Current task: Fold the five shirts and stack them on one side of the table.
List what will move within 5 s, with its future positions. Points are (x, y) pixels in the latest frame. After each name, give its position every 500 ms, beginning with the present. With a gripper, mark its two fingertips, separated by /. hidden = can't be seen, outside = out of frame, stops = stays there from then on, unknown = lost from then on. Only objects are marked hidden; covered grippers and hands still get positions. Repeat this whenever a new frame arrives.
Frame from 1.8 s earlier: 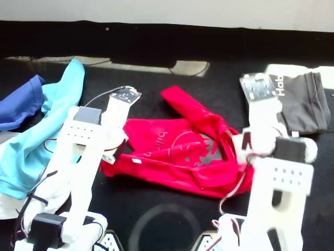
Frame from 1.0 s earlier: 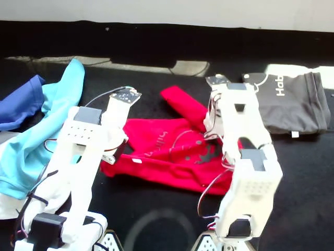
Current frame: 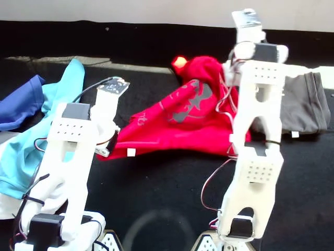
red printed shirt: (187, 116) (184, 112) (182, 110) (183, 112) (184, 117) (184, 118) (184, 118) (184, 116) (187, 102) (183, 77) (183, 97)
left gripper: (99, 152)/(103, 153) (96, 138)/(100, 139) (94, 133)/(99, 134) (95, 141)/(100, 142) (97, 150)/(101, 151) (97, 155)/(101, 156) (97, 155)/(101, 156) (97, 153)/(101, 154) (93, 119)/(98, 120) (76, 71)/(83, 71) (57, 81)/(65, 81)
right gripper: (232, 80)/(247, 79) (231, 126)/(246, 124) (234, 148)/(247, 146) (245, 136)/(251, 136) (247, 141)/(262, 142) (241, 149)/(256, 149) (239, 150)/(250, 149) (245, 142)/(250, 142) (270, 97)/(277, 98) (302, 36)/(310, 37) (310, 48)/(318, 49)

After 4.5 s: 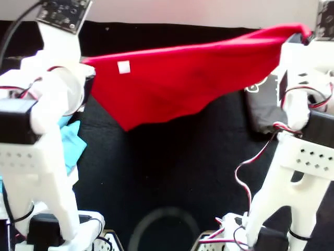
red printed shirt: (183, 77) (183, 97) (183, 116) (183, 136) (185, 129) (178, 111) (172, 101) (171, 93) (170, 90) (169, 94) (168, 98)
left gripper: (76, 71)/(83, 71) (57, 81)/(65, 81) (38, 91)/(47, 92) (19, 101)/(29, 102) (44, 97)/(53, 99) (70, 68)/(77, 69) (78, 46)/(84, 47) (79, 34)/(85, 35) (80, 30)/(86, 31) (82, 39)/(87, 39) (83, 47)/(89, 47)
right gripper: (302, 36)/(310, 37) (310, 48)/(318, 49) (318, 61)/(326, 61) (327, 73)/(333, 73) (309, 58)/(318, 61) (271, 36)/(280, 38) (250, 28)/(257, 28) (241, 24)/(248, 24) (234, 25)/(240, 25) (229, 34)/(235, 34) (223, 42)/(229, 42)

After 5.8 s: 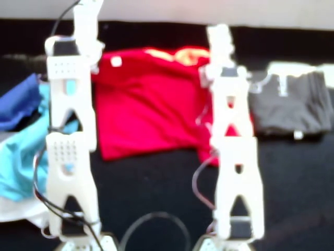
red printed shirt: (170, 105) (172, 105) (174, 106) (177, 114) (178, 120) (177, 122) (177, 123) (176, 125) (175, 125) (176, 114) (177, 104)
left gripper: (90, 64)/(95, 65) (93, 69)/(98, 70) (89, 71)/(93, 72) (89, 101)/(93, 102) (92, 135)/(97, 136) (93, 144)/(97, 146) (91, 136)/(99, 138) (90, 124)/(103, 127) (95, 116)/(112, 120) (106, 105)/(120, 108) (103, 89)/(117, 92)
right gripper: (211, 74)/(217, 74) (230, 71)/(236, 70) (243, 67)/(248, 67) (250, 75)/(255, 75) (250, 107)/(255, 107) (248, 130)/(253, 130) (249, 127)/(256, 127) (250, 122)/(262, 122) (237, 116)/(253, 114) (220, 102)/(235, 99) (223, 89)/(238, 86)

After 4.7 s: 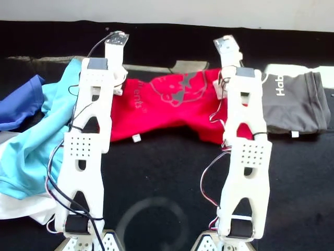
left gripper: (107, 95)/(121, 97) (100, 85)/(114, 87) (103, 95)/(117, 98) (106, 102)/(120, 105) (109, 96)/(122, 99) (111, 104)/(125, 107) (114, 111)/(127, 115) (116, 113)/(128, 116) (118, 115)/(128, 118) (115, 118)/(123, 120) (113, 121)/(118, 122)
right gripper: (220, 95)/(234, 92) (225, 83)/(241, 81) (230, 80)/(246, 78) (234, 85)/(249, 83) (233, 119)/(248, 117) (237, 135)/(251, 132) (241, 150)/(255, 147) (230, 140)/(244, 137) (219, 129)/(233, 127) (225, 122)/(240, 120) (231, 115)/(246, 113)

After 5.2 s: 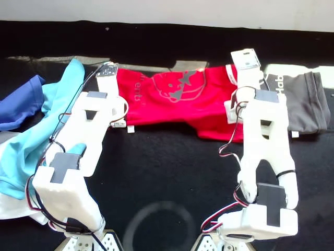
right gripper: (233, 112)/(248, 110) (225, 114)/(237, 112) (218, 115)/(225, 114) (218, 121)/(223, 120) (223, 130)/(227, 128) (223, 126)/(228, 124) (225, 121)/(232, 119) (228, 123)/(237, 120) (233, 128)/(245, 124) (237, 125)/(250, 122) (237, 130)/(248, 127)

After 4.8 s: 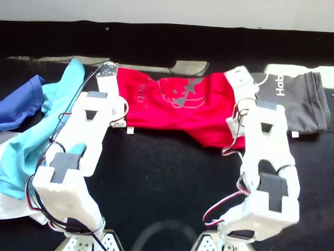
left gripper: (112, 122)/(116, 123) (112, 122)/(116, 123) (112, 122)/(116, 123) (112, 121)/(116, 122) (111, 120)/(115, 120) (111, 119)/(116, 119) (109, 118)/(118, 119) (106, 118)/(120, 119) (104, 119)/(118, 120) (98, 124)/(110, 125) (99, 127)/(109, 129)
right gripper: (235, 129)/(248, 125) (239, 131)/(248, 129) (243, 134)/(248, 132) (247, 131)/(252, 129) (251, 127)/(256, 125) (252, 125)/(258, 123) (241, 132)/(249, 127) (229, 139)/(241, 132) (219, 142)/(232, 135) (219, 141)/(227, 136) (223, 129)/(228, 126)

